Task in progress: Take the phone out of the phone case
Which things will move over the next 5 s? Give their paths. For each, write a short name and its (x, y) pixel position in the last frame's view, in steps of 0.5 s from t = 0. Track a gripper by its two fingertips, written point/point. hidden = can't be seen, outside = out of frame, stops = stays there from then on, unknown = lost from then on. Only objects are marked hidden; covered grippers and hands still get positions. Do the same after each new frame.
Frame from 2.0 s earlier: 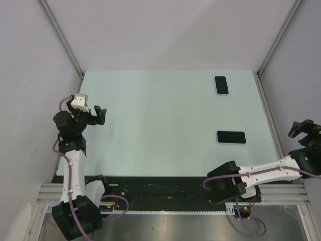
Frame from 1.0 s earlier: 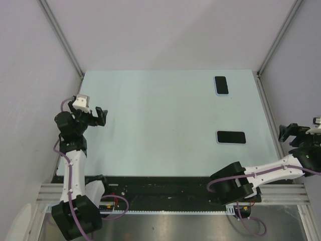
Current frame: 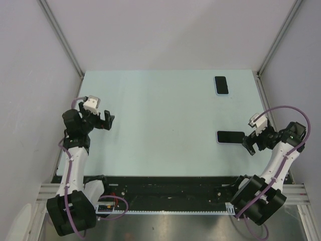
black phone in lilac case: (231, 138) (231, 138) (231, 138) (231, 138) (231, 138) (231, 138) (231, 138) (231, 138) (230, 138) (217, 135) (200, 130)
robot's left gripper: (98, 110)/(114, 116) (102, 111)/(117, 118) (104, 113)/(118, 120) (105, 114)/(119, 121) (105, 114)/(120, 122) (106, 114)/(120, 122) (106, 114)/(120, 122) (106, 114)/(120, 122) (107, 115)/(121, 123) (115, 115)/(128, 124) (127, 111)/(137, 121)
robot's right gripper: (243, 143)/(255, 131) (235, 147)/(243, 132) (234, 146)/(237, 130) (235, 143)/(236, 128) (233, 146)/(232, 131) (231, 146)/(230, 132) (231, 144)/(230, 130) (230, 146)/(229, 131) (228, 143)/(228, 133) (214, 143)/(215, 132) (194, 136)/(195, 124)

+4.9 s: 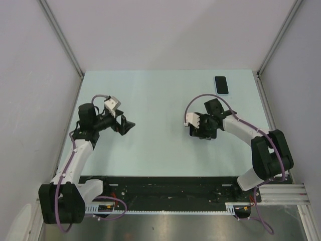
black phone in lilac case: (203, 132) (189, 127) (179, 124) (175, 122) (173, 120) (171, 119) (170, 117) (167, 113) (157, 104) (156, 99) (164, 102)
robot's left gripper: (124, 113)/(135, 123) (138, 111)/(147, 120) (153, 108)/(160, 116) (163, 113)/(170, 119) (168, 116)/(172, 121) (170, 118)/(172, 120) (171, 119)/(171, 119) (164, 112)/(165, 113) (149, 100)/(150, 100) (151, 101)/(151, 102) (162, 102)/(163, 103)
robot's right gripper: (200, 137)/(201, 125) (185, 132)/(187, 120) (175, 130)/(178, 117) (172, 129)/(176, 116) (170, 126)/(174, 113) (170, 125)/(174, 112) (170, 124)/(174, 111) (175, 123)/(180, 105) (185, 111)/(195, 96) (188, 102)/(195, 93) (188, 100)/(192, 92)

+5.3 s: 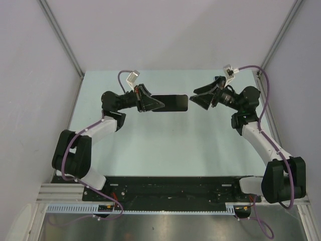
black phone in lilac case: (170, 103) (169, 107) (173, 111) (173, 112) (171, 111) stops
robot's left gripper: (165, 103)/(165, 104) (165, 107)/(165, 107) (169, 112)/(169, 112) (169, 113)/(169, 113) (167, 112)/(167, 113) stops
robot's right gripper: (190, 97)/(194, 90) (188, 94)/(189, 89) (185, 96)/(187, 93) (186, 98)/(187, 95) (186, 99)/(187, 96) (185, 99)/(186, 97) (184, 100)/(185, 98) stops

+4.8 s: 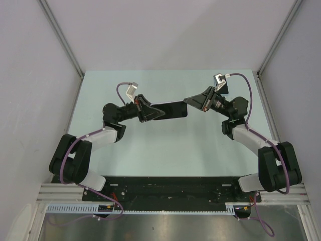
black phone in lilac case: (170, 110) (170, 110) (170, 110) (172, 114) (176, 123) (174, 120) (170, 115) (169, 112) stops
robot's left gripper: (165, 111)/(165, 112) (166, 112)/(166, 113) (166, 112)/(166, 113) (166, 112)/(166, 113) (171, 124)/(171, 125) (169, 121)/(169, 122) (166, 114)/(165, 115) stops

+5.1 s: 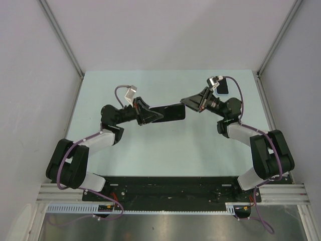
black phone in lilac case: (168, 113) (167, 113) (164, 112) (160, 111) (158, 113) (157, 119) stops
robot's left gripper: (164, 114)/(164, 115) (163, 115)/(163, 116) (162, 114)/(162, 115) (154, 109)/(154, 110) (153, 113)/(153, 114) (153, 119)/(153, 120) (152, 122)/(152, 123) (151, 119)/(151, 120) (151, 116)/(151, 118) (154, 119)/(154, 121) (155, 121)/(155, 122)
robot's right gripper: (181, 100)/(180, 101) (179, 101)/(179, 101) (188, 95)/(188, 95) (190, 98)/(193, 92) (177, 132)/(178, 122) (175, 133)/(175, 127) (171, 136)/(171, 130) (171, 135)/(170, 129) (173, 131)/(173, 126) (171, 134)/(171, 130) (173, 136)/(172, 131)

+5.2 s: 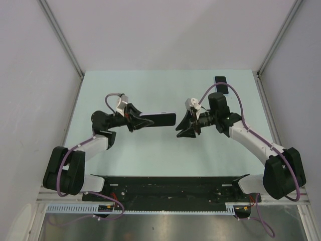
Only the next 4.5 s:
black phone in lilac case: (158, 120) (159, 121) (160, 122) (160, 124) (161, 125) (162, 127) (163, 128) (164, 128) (166, 128) (167, 128)
robot's left gripper: (154, 119)/(154, 121) (154, 120)/(154, 121) (155, 121)/(155, 123) (156, 123)/(156, 125) (156, 124)/(156, 125) (157, 126)/(157, 128) (158, 128)/(158, 129) (160, 128)/(160, 129) (162, 128)/(161, 129) (163, 128)/(163, 129)

